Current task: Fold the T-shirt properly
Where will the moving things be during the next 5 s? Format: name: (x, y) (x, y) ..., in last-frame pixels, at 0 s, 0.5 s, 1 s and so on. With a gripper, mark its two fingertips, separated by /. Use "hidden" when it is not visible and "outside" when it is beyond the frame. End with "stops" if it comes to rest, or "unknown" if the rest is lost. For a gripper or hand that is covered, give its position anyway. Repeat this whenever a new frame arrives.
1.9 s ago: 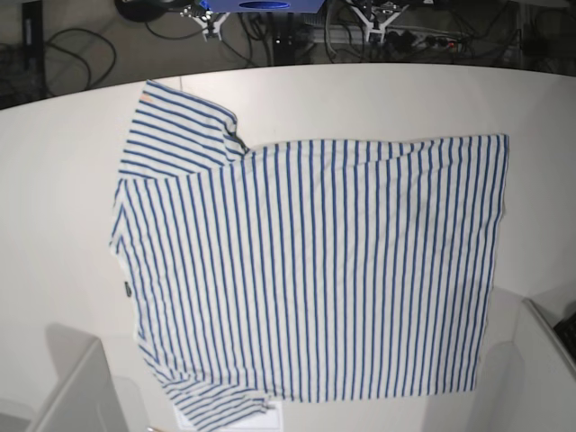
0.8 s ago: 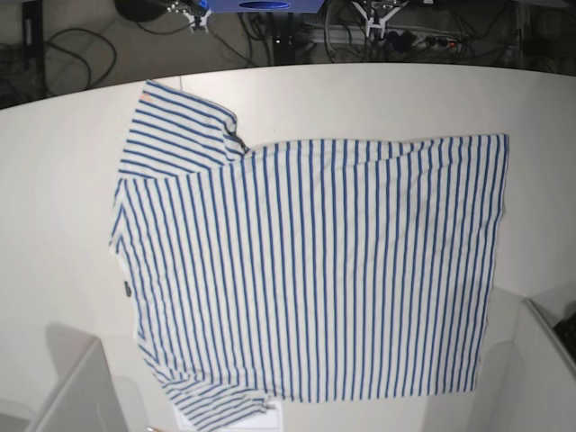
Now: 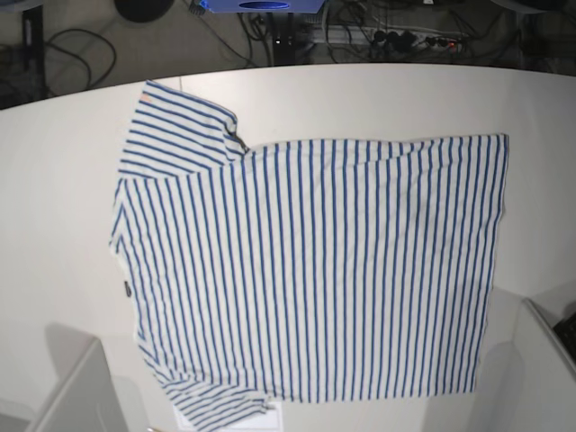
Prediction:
robot's left gripper: outside outside outside outside outside (475, 51)/(475, 51) (505, 151)/(504, 151) (515, 248)/(515, 248) (502, 198)/(502, 198) (455, 168)/(455, 168) (515, 140)/(503, 139)
robot's right gripper: outside outside outside outside outside (152, 23)/(151, 23) (156, 144)/(155, 144) (148, 239)/(148, 239) (133, 181)/(132, 181) (125, 172)/(125, 172) (134, 142)/(109, 131)

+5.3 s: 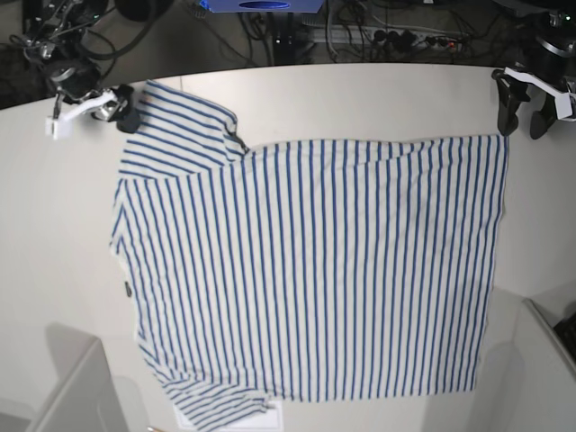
blue and white striped T-shirt: (301, 263) (301, 263) (301, 263) (301, 263) (301, 263) (304, 255) (313, 235) (317, 236) (320, 252) (323, 268) (325, 279)
robot's left gripper: (530, 136)/(504, 133) (534, 129)/(509, 129) (536, 131)/(513, 136) (521, 139)/(502, 146) (488, 154)/(474, 160) (487, 153)/(486, 154) (495, 119)/(494, 119) (508, 131)/(507, 131) (504, 165)/(503, 166) (504, 195)/(502, 195) (503, 210)/(501, 210)
robot's right gripper: (127, 137)/(105, 124) (151, 137)/(132, 126) (158, 131)/(157, 130) (159, 133)/(158, 132) (157, 135)/(156, 135) (154, 135)/(153, 135) (148, 112)/(147, 111) (145, 147)/(144, 147) (137, 205)/(137, 205) (143, 234)/(143, 234) (138, 266)/(138, 266)

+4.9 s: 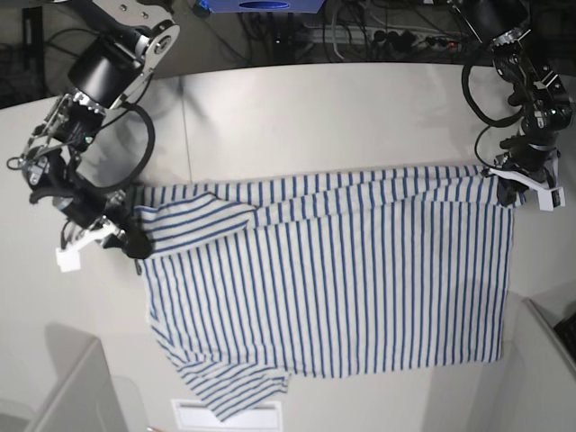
robot's left gripper: (503, 204)/(502, 204) (501, 215)/(500, 216) (501, 227)/(500, 227) (500, 237)/(498, 238) (506, 236)/(504, 236) (531, 241)/(500, 255) (546, 159)/(526, 178) (529, 164)/(514, 187) (517, 183)/(507, 201) (512, 194)/(511, 195) (532, 210)/(531, 211)
robot's right gripper: (140, 259)/(139, 259) (161, 276)/(160, 275) (163, 292)/(163, 291) (171, 297)/(170, 296) (171, 295)/(170, 295) (160, 289)/(152, 281) (108, 221)/(104, 209) (133, 209)/(131, 196) (132, 227)/(130, 214) (115, 232)/(115, 230) (97, 232)/(97, 230)

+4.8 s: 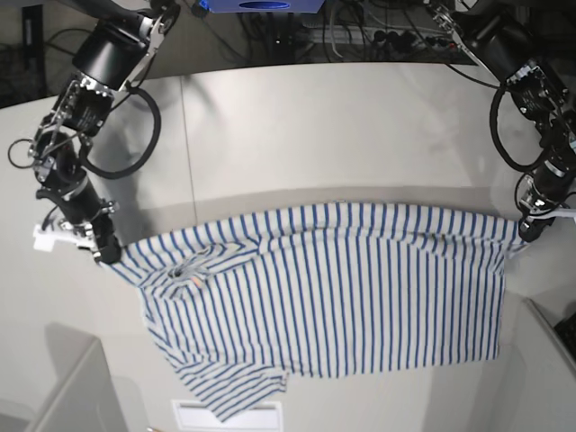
blue and white striped T-shirt: (321, 292) (311, 260) (307, 215) (308, 198) stops
robot's left gripper: (527, 236)/(526, 238) (525, 181)/(524, 182) (525, 135)/(524, 136) (522, 107)/(521, 108) (529, 99)/(515, 110) outside/(567, 163) (539, 236)/(519, 242) (525, 234)/(509, 240) (525, 231)/(509, 237) (525, 231)/(510, 237) (526, 236)/(510, 242)
robot's right gripper: (105, 261)/(105, 259) (99, 195)/(99, 193) (100, 138)/(99, 137) (98, 120)/(97, 118) (102, 123)/(94, 103) (65, 179)/(56, 159) (100, 275)/(90, 254) (131, 311)/(112, 297) (168, 307)/(146, 298) (153, 304)/(132, 294) (161, 300)/(150, 295)

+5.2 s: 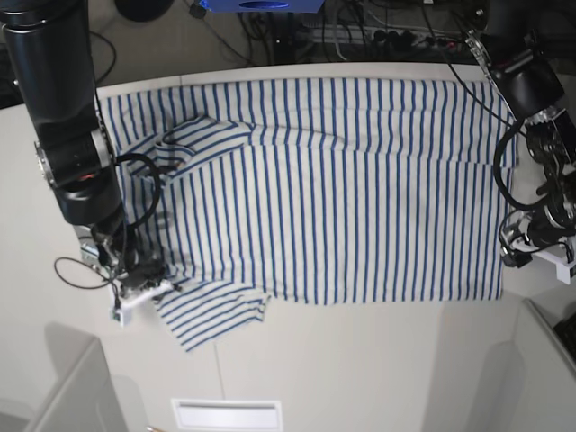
blue and white striped T-shirt: (308, 196) (308, 196) (307, 196) (306, 196) (305, 196) (307, 193) (307, 181) (308, 166) (308, 151) (308, 144) (308, 139)
robot's left gripper: (531, 247)/(506, 261) (521, 281)/(486, 301) (525, 271)/(488, 285) (494, 283)/(456, 295) (467, 292)/(465, 292) (496, 284)/(494, 284) (503, 275)/(502, 275) (517, 239)/(516, 240) (512, 209)/(510, 209) (523, 189)/(522, 189) (517, 163)/(516, 163)
robot's right gripper: (158, 296)/(157, 296) (154, 295)/(153, 295) (152, 295)/(151, 294) (149, 294)/(148, 294) (151, 295)/(150, 294) (138, 299)/(137, 298) (126, 283)/(126, 282) (119, 256)/(118, 256) (117, 222)/(117, 222) (125, 184)/(124, 184) (110, 162)/(110, 161)

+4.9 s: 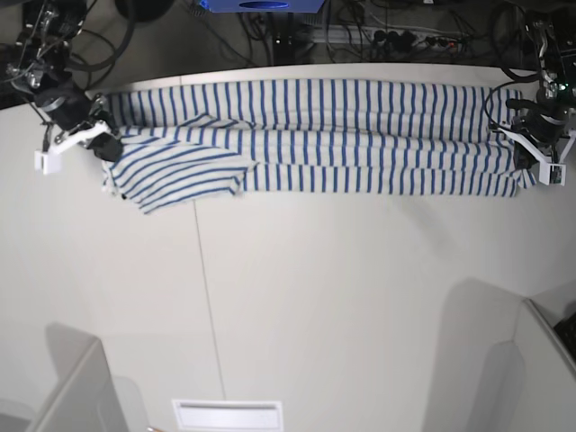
blue and white striped T-shirt: (308, 139) (309, 138) (310, 137) (310, 137) (310, 137) (315, 137) (327, 138) (340, 139) (319, 139) (298, 139) (289, 140)
robot's left gripper: (518, 166)/(517, 166) (514, 152)/(513, 152) (548, 161)/(513, 164) (496, 149)/(495, 149) (538, 158)/(535, 159) (529, 140)/(493, 148) (502, 142)/(486, 146) (528, 151)/(525, 152) (483, 149)/(479, 148) (400, 147)/(395, 146) (360, 153)/(355, 152)
robot's right gripper: (110, 164)/(109, 164) (122, 151)/(121, 151) (118, 165)/(117, 165) (109, 170)/(109, 170) (90, 174)/(90, 174) (108, 165)/(108, 165) (109, 158)/(109, 158) (115, 154)/(115, 154) stops

